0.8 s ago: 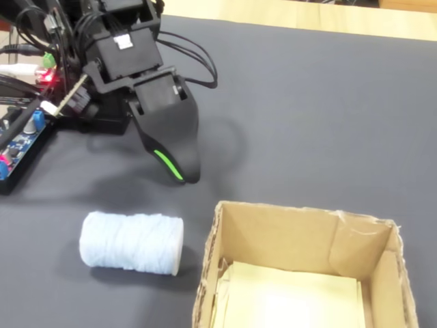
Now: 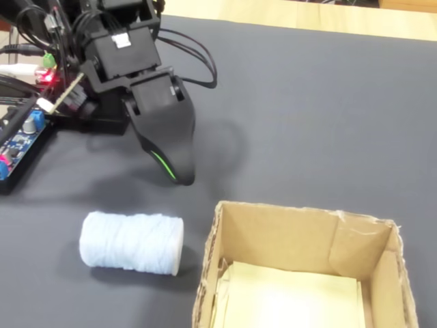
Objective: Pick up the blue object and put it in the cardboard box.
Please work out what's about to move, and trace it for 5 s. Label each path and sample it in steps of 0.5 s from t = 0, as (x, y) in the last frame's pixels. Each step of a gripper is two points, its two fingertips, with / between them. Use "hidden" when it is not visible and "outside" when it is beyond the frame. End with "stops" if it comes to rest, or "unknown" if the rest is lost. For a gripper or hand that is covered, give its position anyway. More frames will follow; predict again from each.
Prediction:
light blue thread spool: (132, 243) (132, 243) (132, 243) (132, 243) (133, 242) (130, 229) (184, 200) (277, 166) (309, 261) (316, 311) (306, 304)
gripper: (191, 184)/(184, 176) (188, 179)/(184, 173) (165, 204)/(169, 192) (136, 256)/(146, 226) (136, 260)/(145, 236) (138, 244)/(143, 231) (144, 208)/(148, 221) (298, 170)/(283, 189) (337, 221)/(311, 224) (361, 233)/(318, 229) (397, 123)/(342, 145)

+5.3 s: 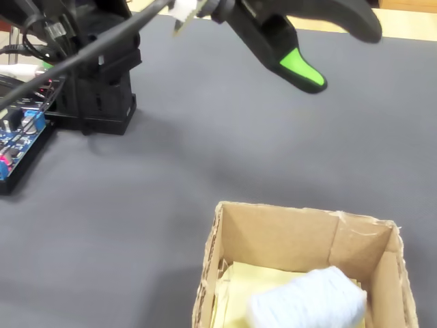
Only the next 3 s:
gripper: (384, 40)/(335, 77) (322, 55)/(286, 83) (275, 110)/(244, 126) (263, 119)/(234, 136) stops

